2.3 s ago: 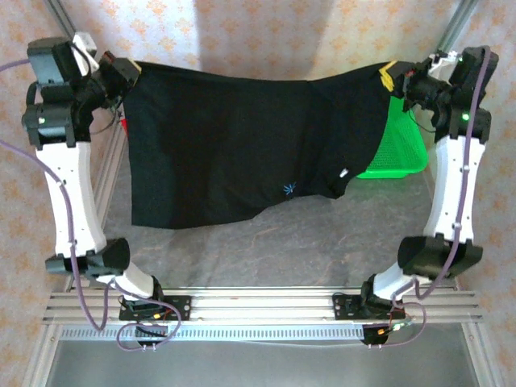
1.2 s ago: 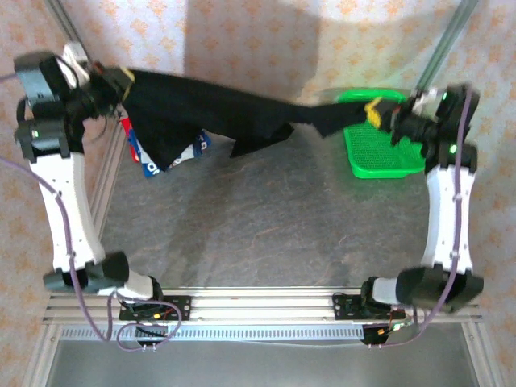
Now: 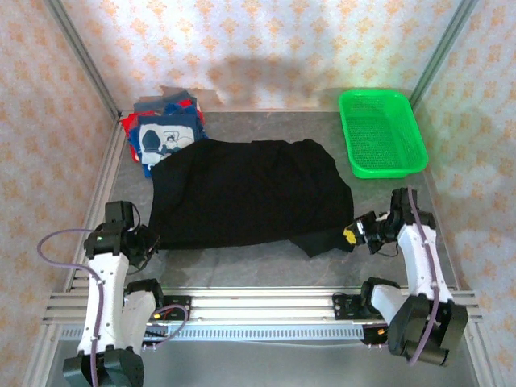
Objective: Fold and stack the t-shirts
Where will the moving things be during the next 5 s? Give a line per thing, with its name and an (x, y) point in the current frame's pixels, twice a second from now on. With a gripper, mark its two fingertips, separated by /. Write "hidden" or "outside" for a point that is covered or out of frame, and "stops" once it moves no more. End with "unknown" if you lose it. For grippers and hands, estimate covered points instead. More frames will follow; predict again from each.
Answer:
black t-shirt: (252, 195) (252, 193) (252, 190) (252, 188) (254, 187) stops
robot's left gripper: (153, 248)/(153, 248) (158, 237)/(159, 237) (159, 220)/(159, 220) (160, 216)/(160, 216) (148, 207)/(164, 191) (160, 217)/(175, 201) (169, 220)/(186, 205) (197, 224)/(214, 214) (222, 212)/(240, 204) (215, 204)/(234, 197) (211, 211)/(230, 205)
robot's right gripper: (346, 234)/(346, 235) (345, 220)/(345, 220) (347, 209)/(347, 209) (344, 204)/(345, 204) (342, 193)/(342, 194) (338, 182)/(340, 184) (333, 157)/(342, 171) (335, 187)/(345, 198) (320, 214)/(326, 222) (318, 212)/(323, 218) (317, 207)/(321, 213)

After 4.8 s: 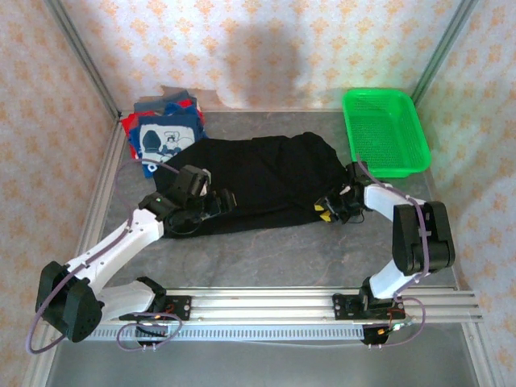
black t-shirt: (255, 185) (255, 185) (255, 185) (255, 185) (255, 185) (255, 185) (255, 185) (255, 185) (255, 185) (257, 188) (261, 194)
robot's left gripper: (212, 209)/(231, 202) (210, 212)/(229, 205) (209, 216)/(228, 209) (207, 215)/(226, 208) (205, 220)/(224, 214) (201, 229)/(220, 222) (191, 234)/(212, 225) (185, 229)/(202, 219) (173, 218)/(187, 209) (170, 216)/(183, 205) (161, 230)/(173, 219)
robot's right gripper: (317, 209)/(321, 215) (317, 209)/(321, 215) (316, 210)/(321, 217) (316, 212)/(316, 212) (313, 185)/(314, 185) (303, 178)/(304, 178) (295, 170)/(303, 178) (321, 182)/(332, 192) (327, 192)/(337, 202) (329, 197)/(340, 207) (340, 217)/(352, 226)

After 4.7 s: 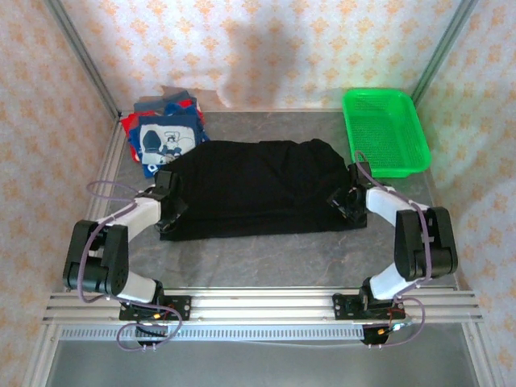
black t-shirt: (259, 190) (263, 197) (268, 203) (272, 209) (270, 213) stops
robot's left gripper: (166, 220)/(178, 208) (157, 241)/(170, 228) (167, 224)/(184, 210) (192, 220)/(209, 210) (186, 225)/(202, 215) (183, 210)/(202, 197) (205, 146)/(231, 138) (211, 159)/(235, 157) (201, 168)/(227, 167) (196, 175)/(222, 174) (196, 184)/(222, 182)
robot's right gripper: (334, 204)/(344, 214) (344, 226)/(356, 236) (346, 218)/(361, 230) (327, 208)/(342, 220) (328, 217)/(342, 229) (330, 200)/(346, 212) (301, 150)/(317, 154) (293, 161)/(304, 160) (295, 168)/(306, 167) (300, 167)/(301, 166) (302, 154)/(302, 154)

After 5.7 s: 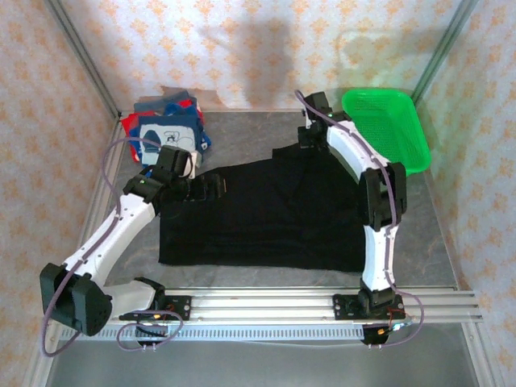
black t-shirt: (270, 212) (268, 217) (266, 224) stops
robot's left gripper: (195, 190)/(221, 187) (194, 202)/(219, 196) (191, 207)/(217, 200) (190, 210)/(216, 203) (185, 206)/(211, 198) (182, 207)/(208, 200) (181, 211)/(207, 203) (181, 214)/(207, 206) stops
robot's right gripper: (308, 142)/(308, 142) (297, 157)/(297, 157) (302, 216)/(303, 216) (308, 188)/(323, 193) (305, 189)/(316, 194) (319, 208)/(330, 213) (314, 205)/(322, 211) (315, 212)/(325, 218) (313, 213)/(322, 220) (313, 216)/(321, 222) (317, 219)/(318, 220)

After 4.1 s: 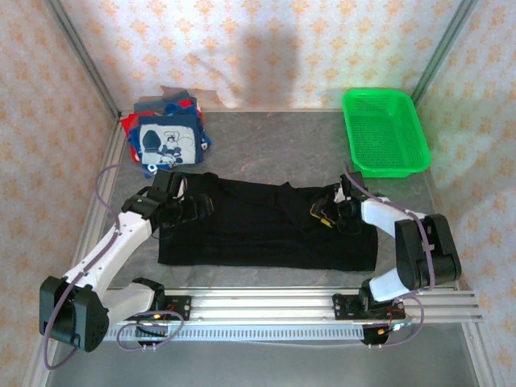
robot's left gripper: (181, 215)/(207, 207) (181, 216)/(207, 208) (177, 214)/(203, 205) (166, 183)/(191, 172) (174, 191)/(195, 181) (186, 221)/(203, 211) (186, 230)/(205, 217) (166, 180)/(186, 170) (170, 184)/(188, 178) (174, 182)/(189, 178) (179, 179)/(184, 178)
robot's right gripper: (313, 213)/(321, 219) (313, 216)/(321, 222) (318, 217)/(318, 217) (328, 184)/(328, 185) (351, 174)/(351, 174) (359, 179)/(359, 179) (361, 179)/(361, 179) (360, 180)/(361, 180) stops

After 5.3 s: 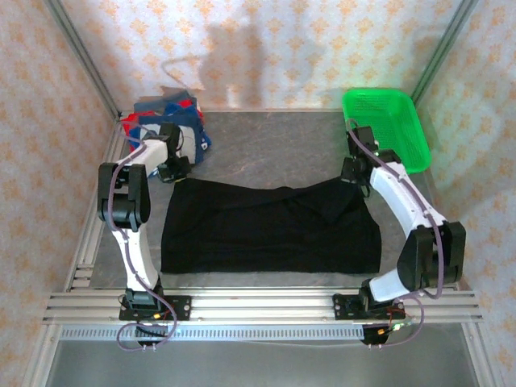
black t-shirt: (271, 227) (270, 207) (271, 205) (271, 203) (268, 201) (266, 206) (268, 213) (270, 220) stops
robot's left gripper: (181, 177)/(181, 177) (168, 146)/(168, 146) (168, 150)/(168, 150) (156, 157)/(156, 157) (153, 156)/(153, 156) (153, 166)/(153, 166) (154, 185)/(154, 185) (155, 202)/(155, 202) (157, 208)/(157, 208) (156, 209)/(156, 209) (152, 186)/(152, 186)
robot's right gripper: (357, 176)/(358, 176) (355, 136)/(355, 137) (341, 113)/(341, 113) (320, 101)/(320, 101) (323, 101)/(323, 101) (342, 145)/(342, 145) (353, 182)/(353, 182) (355, 201)/(355, 201) (356, 208)/(356, 209) (356, 218)/(356, 218) (357, 222)/(357, 222)

